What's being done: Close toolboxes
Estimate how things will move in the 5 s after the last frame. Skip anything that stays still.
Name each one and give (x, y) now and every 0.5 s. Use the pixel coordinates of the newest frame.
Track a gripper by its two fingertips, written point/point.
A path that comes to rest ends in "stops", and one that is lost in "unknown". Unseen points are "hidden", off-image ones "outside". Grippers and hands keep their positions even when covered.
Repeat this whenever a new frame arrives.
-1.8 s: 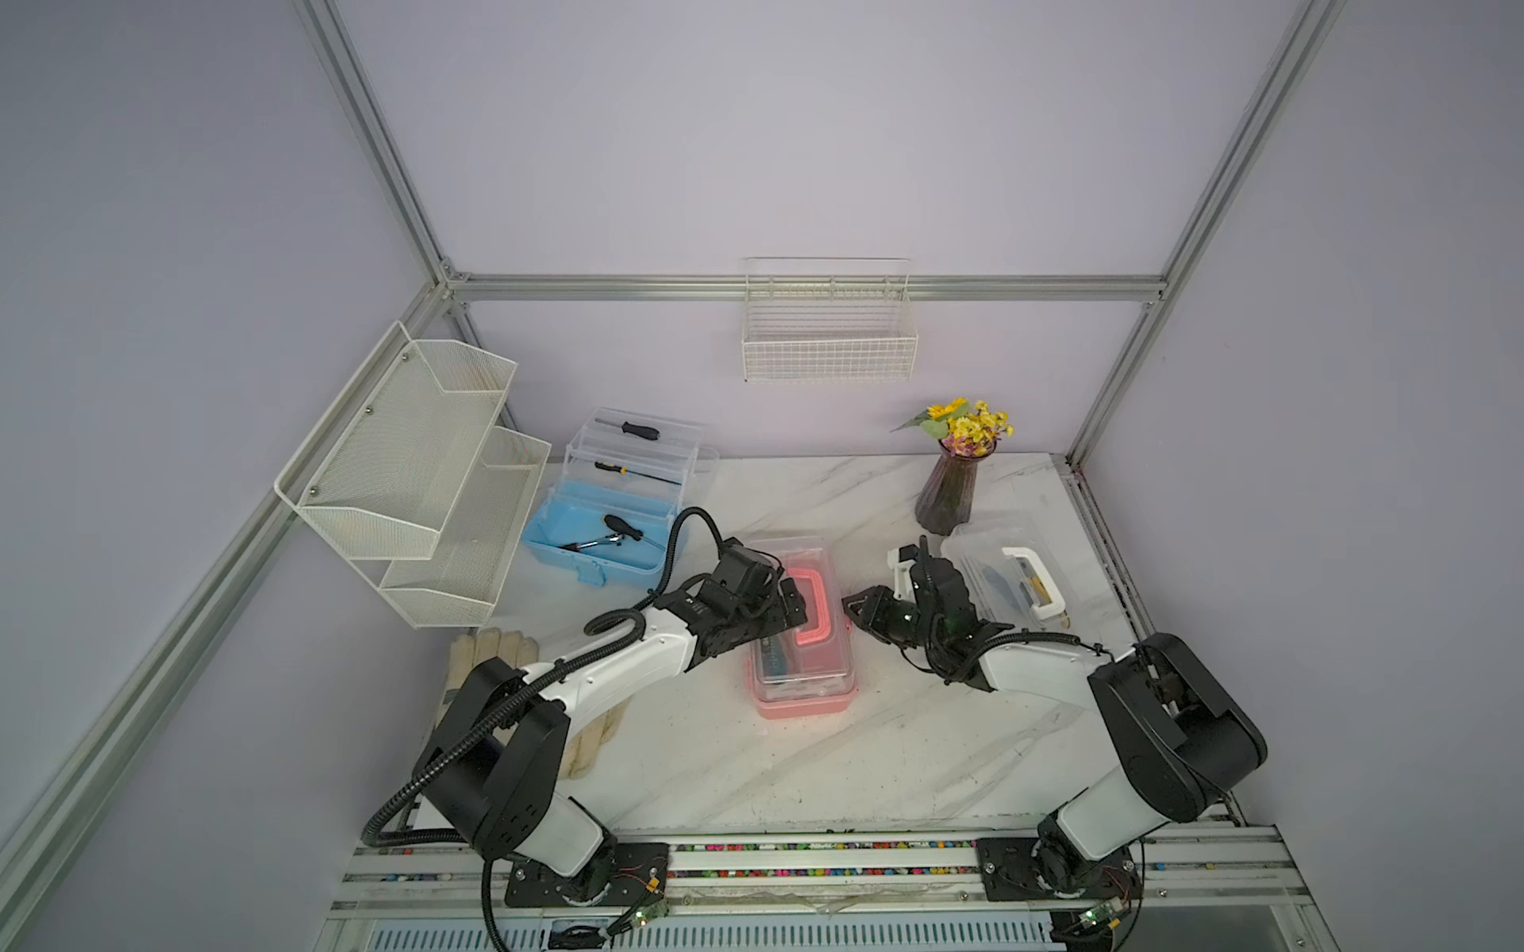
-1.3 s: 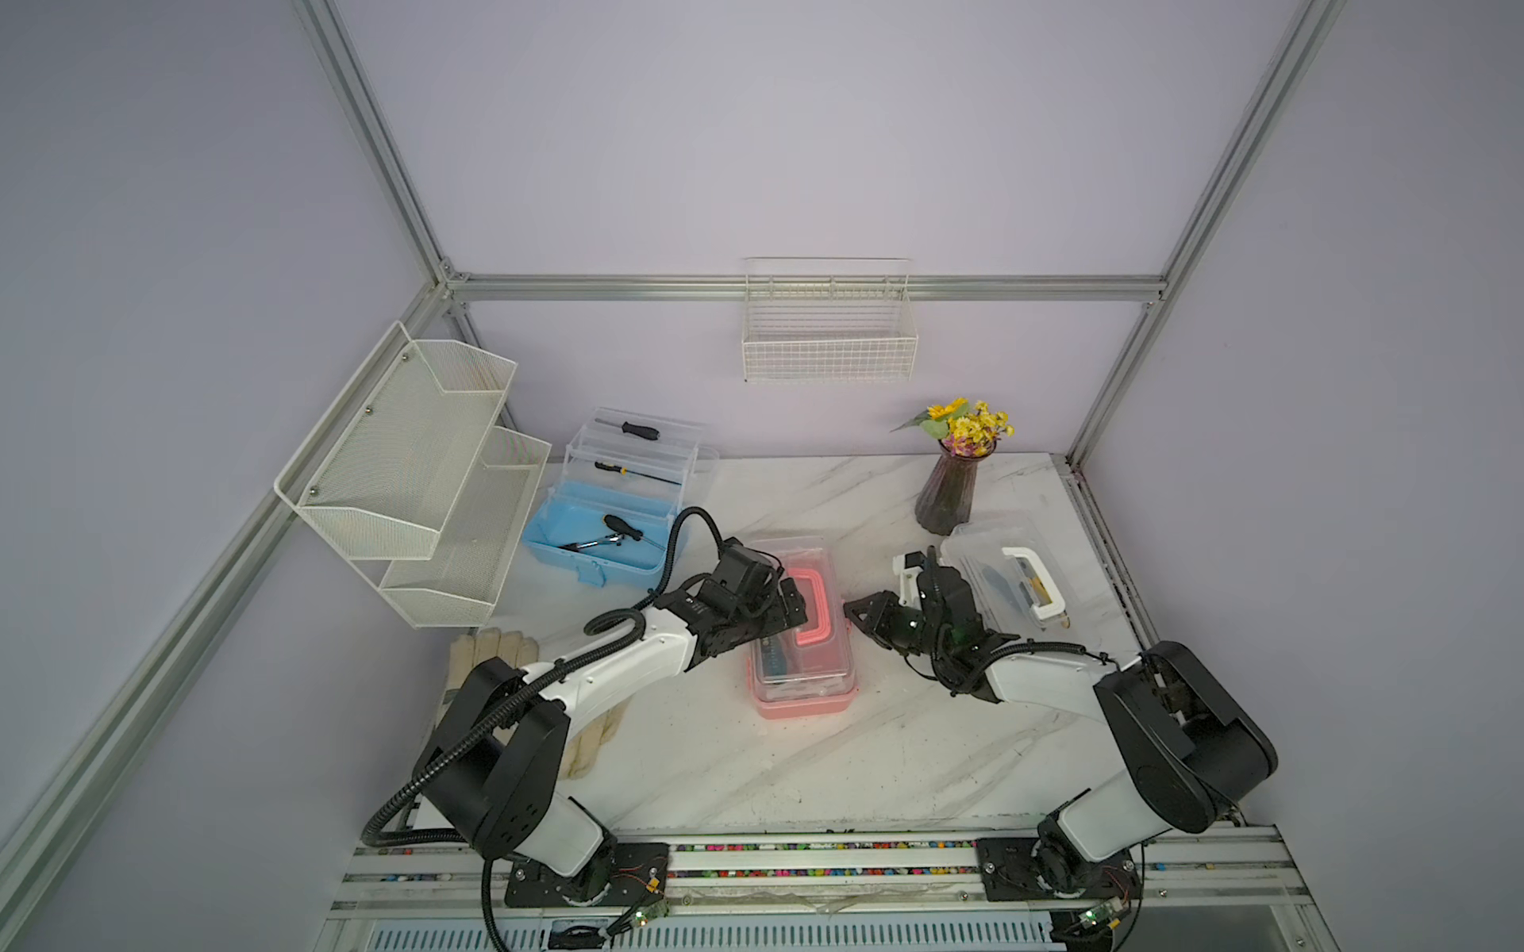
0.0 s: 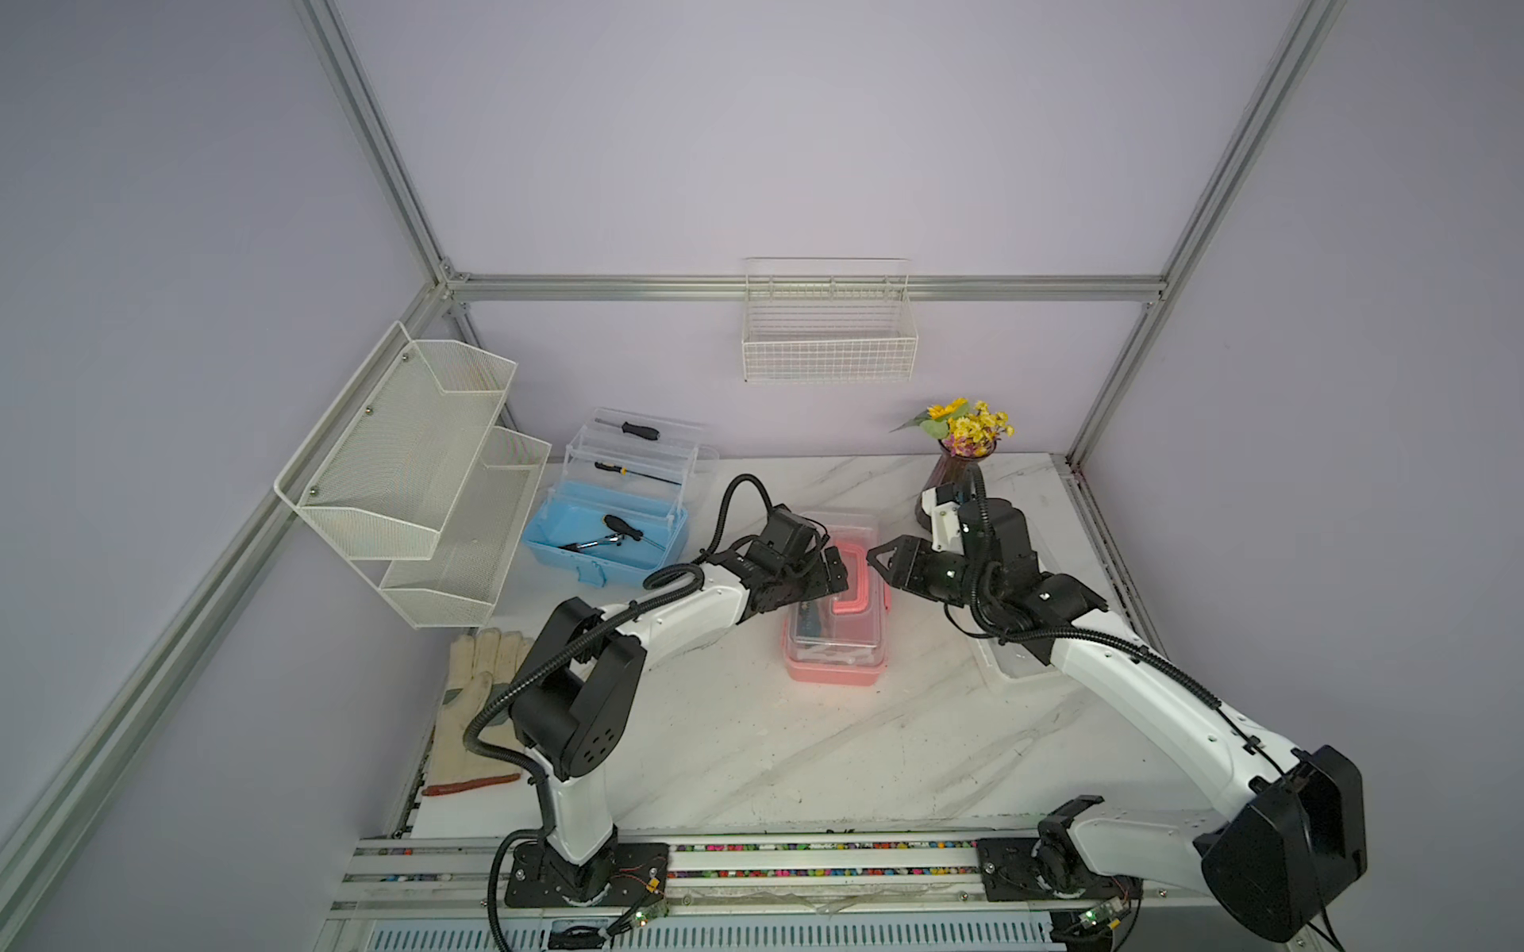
pink toolbox: (836, 600) (883, 569) (872, 582) (860, 594) (840, 605) (810, 607) stops
robot's left gripper: (793, 586)/(844, 571) (840, 553)/(886, 533) (847, 556)/(898, 544) (834, 561)/(888, 555) (789, 580)/(839, 579) (767, 596)/(814, 590) (765, 599)/(812, 592) (765, 599)/(811, 591) (764, 602)/(810, 593) (761, 610)/(815, 599) (754, 622)/(811, 611)
robot's right gripper: (870, 553)/(890, 561) (881, 555)/(903, 563) (880, 546)/(902, 555) (907, 551)/(927, 564) (902, 594)/(923, 616) (886, 616)/(900, 642) (861, 613)/(869, 641) (854, 599)/(855, 626) stops

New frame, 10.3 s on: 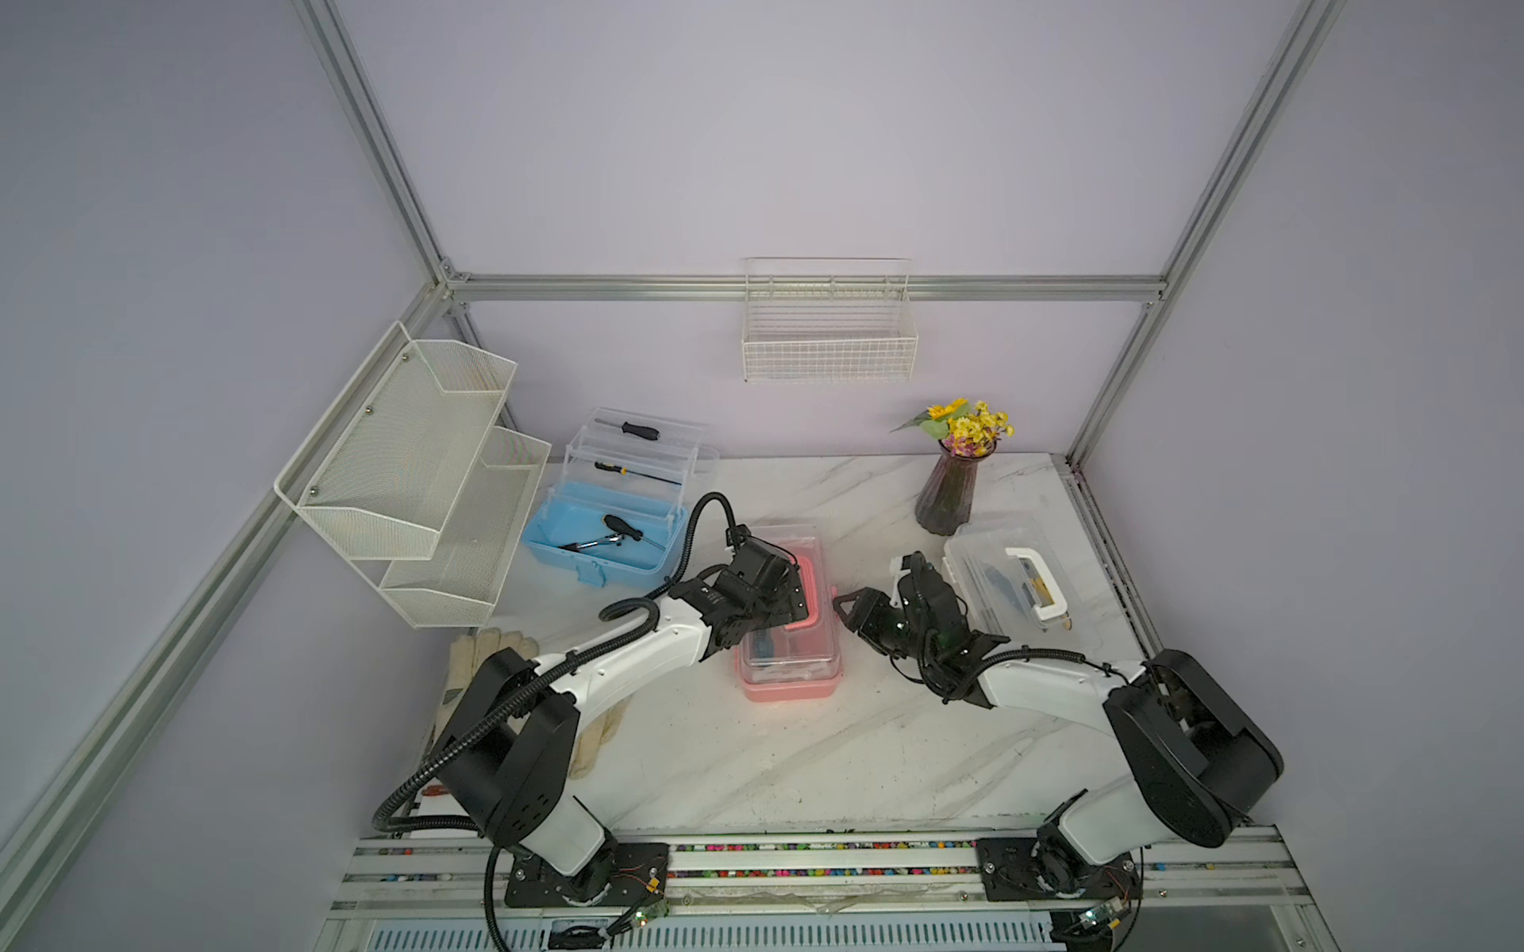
pink toolbox: (783, 612) (812, 610) (869, 602) (941, 600) stops
blue toolbox: (614, 505) (614, 505) (614, 505) (614, 505) (614, 505) (614, 505) (614, 505) (614, 505) (616, 505) (620, 509) (684, 540)
clear toolbox with white handle: (1012, 585) (1012, 585) (1012, 585) (1043, 588) stops
robot's left gripper: (748, 611)/(802, 599) (769, 611)/(825, 603) (829, 589)/(881, 581) (900, 594)/(948, 581) (865, 597)/(920, 592) (647, 533)/(699, 521) (638, 579)/(694, 580) (716, 599)/(769, 605) (640, 559)/(697, 558) (652, 557)/(705, 558) (768, 571)/(819, 566)
robot's right gripper: (832, 602)/(850, 616) (857, 589)/(875, 603) (905, 578)/(929, 591) (917, 583)/(943, 597) (915, 569)/(947, 584) (876, 577)/(909, 586) stops

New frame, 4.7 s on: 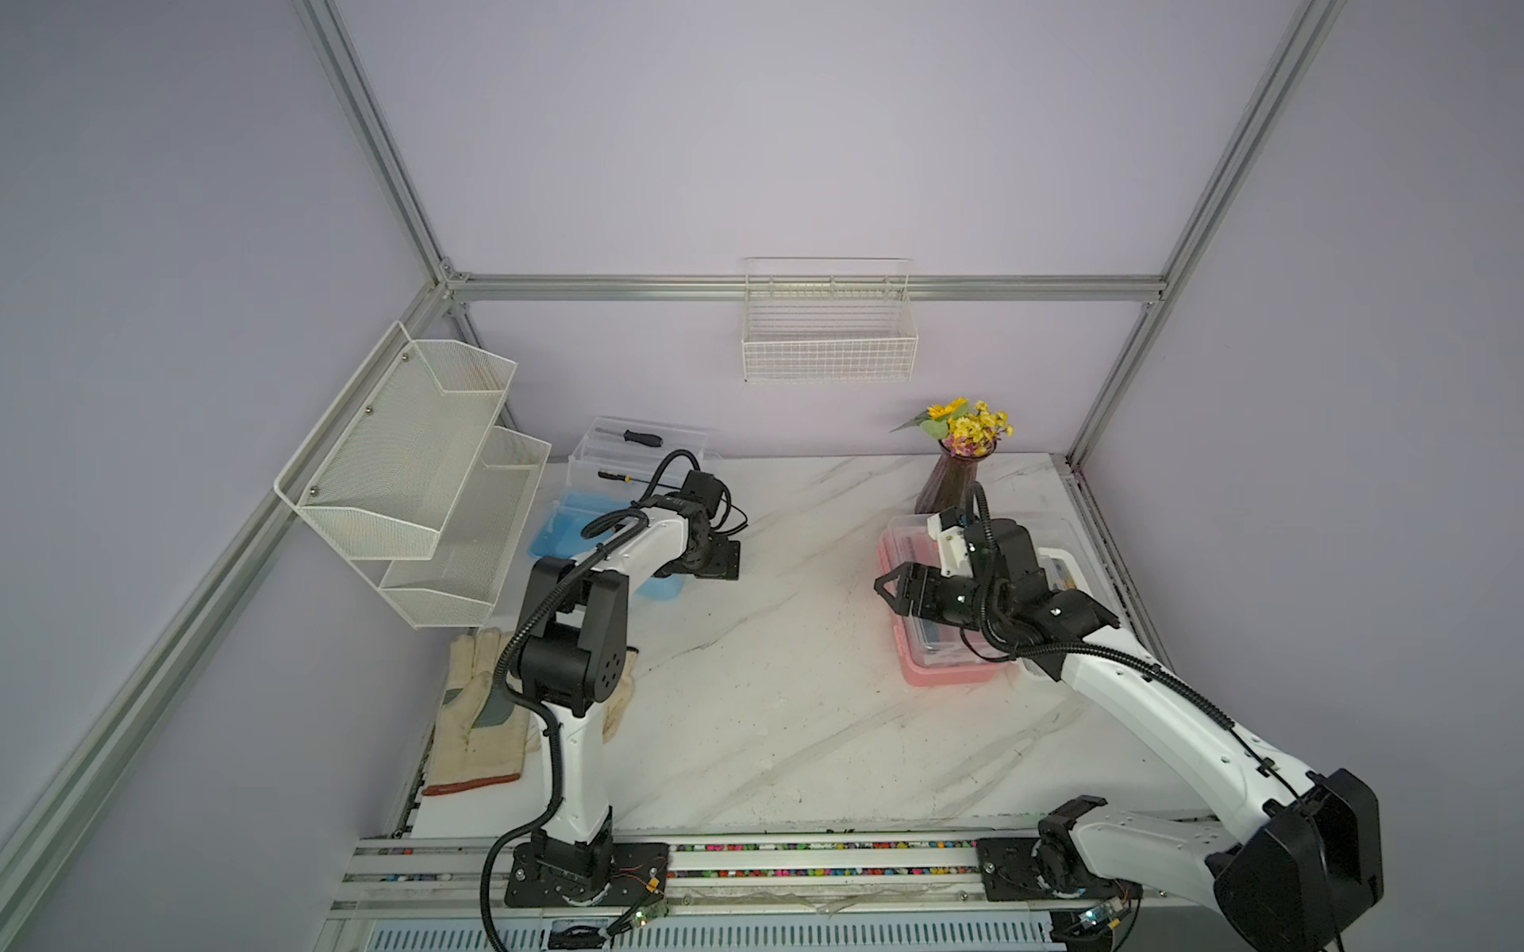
blue toolbox: (621, 512) (726, 559) (727, 559) (729, 559) (726, 557) (725, 573) stops
robot's left gripper: (681, 569)/(732, 569) (805, 551)/(854, 545) (615, 495)/(674, 476) (601, 546)/(656, 522) (602, 565)/(657, 542) (599, 575)/(654, 551) (573, 589)/(626, 557) (556, 645)/(582, 613) (597, 654)/(618, 628) (627, 636)/(636, 628) (627, 616)/(631, 614)
robot's right gripper: (877, 583)/(912, 591) (878, 582)/(913, 590) (798, 619)/(836, 624) (782, 589)/(815, 600) (786, 582)/(807, 589) (798, 550)/(808, 552) (799, 537)/(831, 538) (813, 560)/(843, 565) (807, 581)/(833, 588) stops

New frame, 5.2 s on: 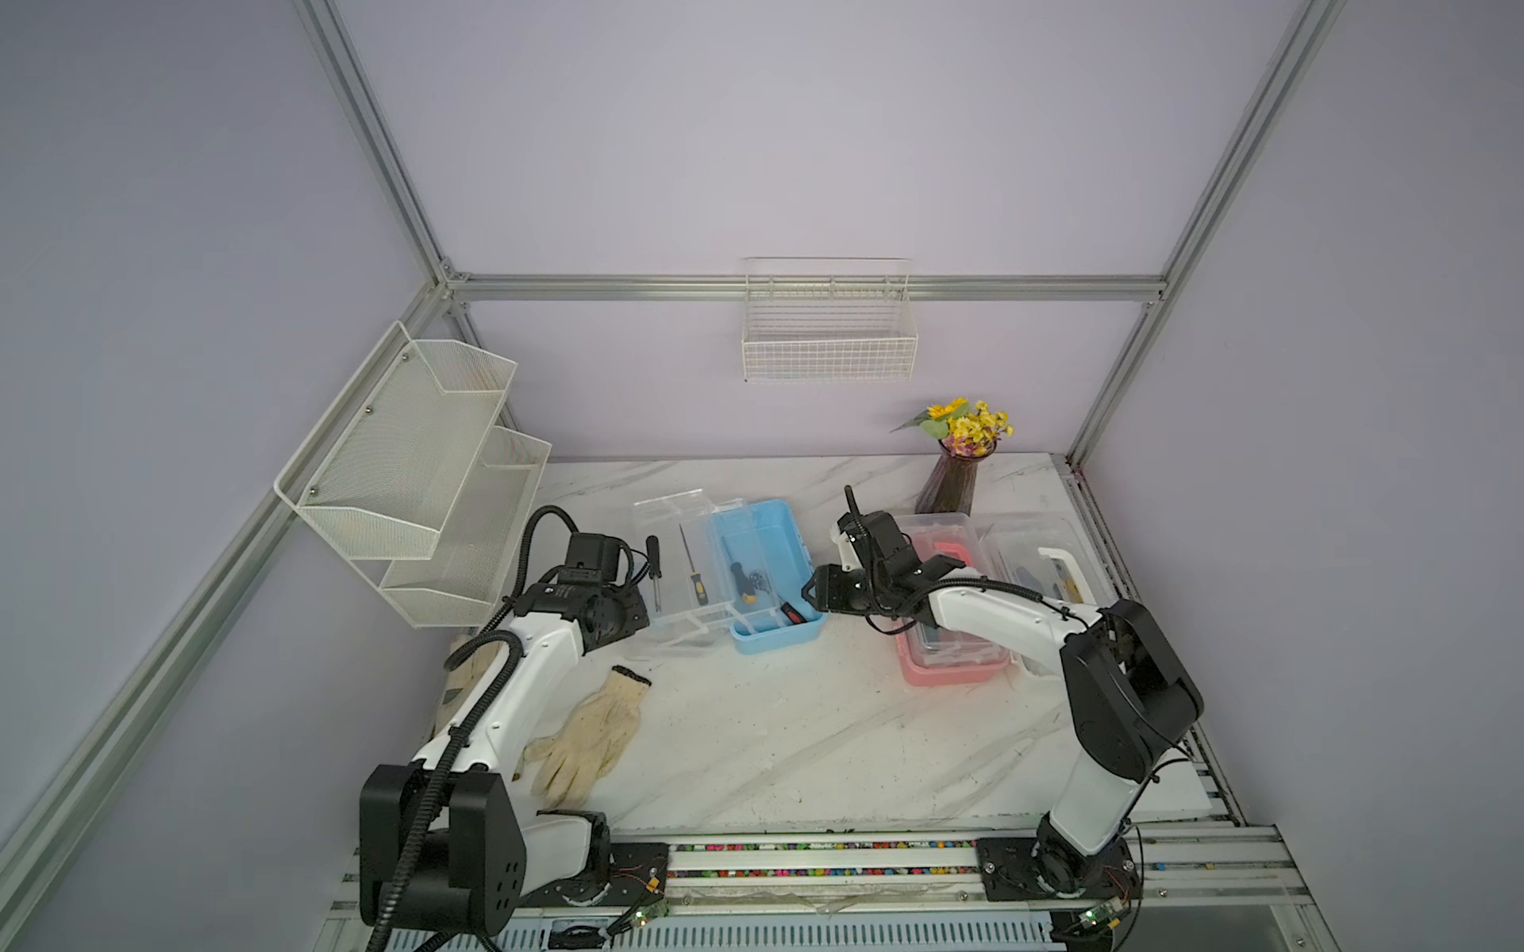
blue toolbox: (731, 574) (729, 571) (742, 580) (754, 589) (760, 592) (760, 591) (760, 591) (751, 584) (740, 576) stops
robot's left gripper: (620, 618)/(623, 617) (611, 576)/(614, 575) (657, 559)/(660, 559) (739, 558)/(746, 561) (780, 566)/(840, 583) (716, 537)/(780, 541) (705, 559)/(763, 562) (710, 569)/(753, 563) (691, 571)/(726, 558) stops
robot's right gripper: (802, 592)/(826, 595) (795, 596)/(819, 600) (791, 616)/(812, 618) (792, 621)/(816, 623) (794, 619)/(830, 621) (835, 598)/(872, 602) (827, 602)/(862, 610) (813, 598)/(848, 610) (795, 585)/(823, 604) (786, 552)/(803, 575) (781, 577)/(808, 603)

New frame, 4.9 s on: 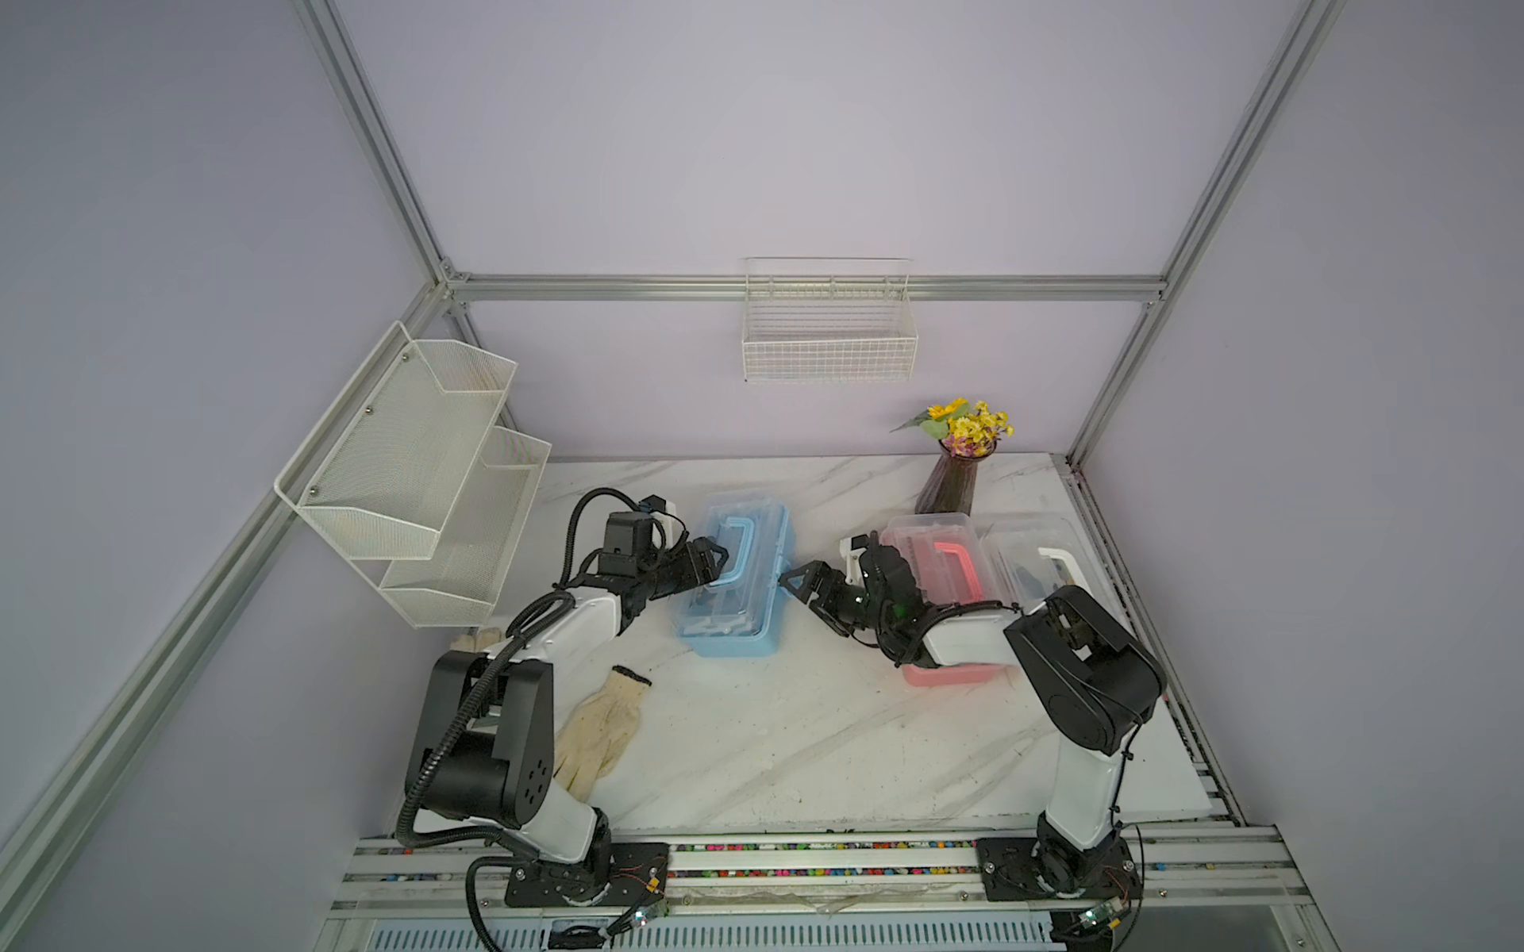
blue toolbox: (738, 576) (735, 577) (736, 582) (743, 591) (748, 600) (747, 600) (750, 600) (750, 600) (750, 600) (754, 601) (764, 603)
robot's left gripper: (690, 572)/(724, 559) (689, 573)/(724, 560) (688, 577)/(722, 564) (701, 589)/(745, 575) (704, 590)/(751, 574) (706, 590)/(751, 573) (709, 599)/(752, 579) (709, 599)/(752, 578) (709, 599)/(752, 579) (708, 599)/(750, 578) (724, 602)/(766, 583)
robot's right gripper: (781, 579)/(809, 604) (773, 570)/(792, 596) (778, 565)/(800, 588) (778, 564)/(801, 585) (785, 570)/(802, 585) (789, 573)/(801, 584) (792, 571)/(802, 578) (790, 569)/(800, 574) (790, 587)/(800, 591) (790, 584)/(799, 589) (810, 565)/(821, 571)

